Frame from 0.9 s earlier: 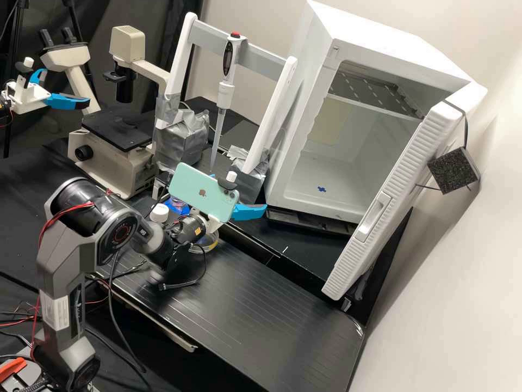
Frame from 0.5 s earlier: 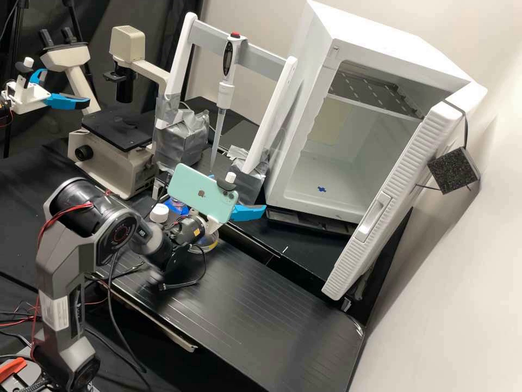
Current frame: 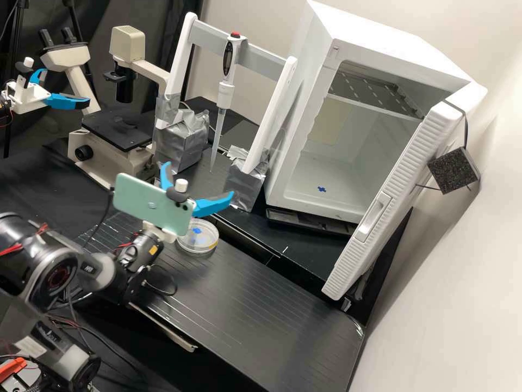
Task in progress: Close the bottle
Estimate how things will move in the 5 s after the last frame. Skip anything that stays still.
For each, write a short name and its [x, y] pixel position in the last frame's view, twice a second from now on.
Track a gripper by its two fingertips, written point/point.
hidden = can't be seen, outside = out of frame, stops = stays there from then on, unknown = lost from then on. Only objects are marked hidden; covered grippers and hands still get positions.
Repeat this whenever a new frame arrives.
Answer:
white bottle cap: hidden [159, 213] [159, 213] [159, 213] [159, 213] [159, 213] [159, 212] [160, 208] [164, 185] [171, 182] [176, 186]
robot's right gripper: [223, 194]/[160, 166] [182, 194]/[113, 184] [168, 200]/[151, 197] [168, 201]/[152, 197] [170, 199]/[153, 196] [170, 199]/[153, 196] [171, 200]/[154, 196] [173, 200]/[156, 196] [178, 181]/[161, 176] [185, 171]/[169, 166] [191, 179]/[176, 174]

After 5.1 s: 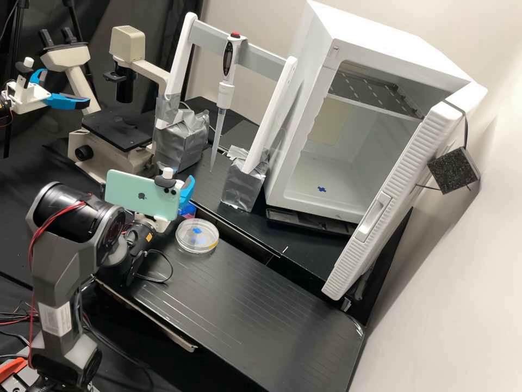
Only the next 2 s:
robot's right gripper: [191, 179]/[176, 174] [195, 180]/[180, 175] [215, 189]/[155, 171] [215, 190]/[154, 171] [237, 206]/[177, 169]

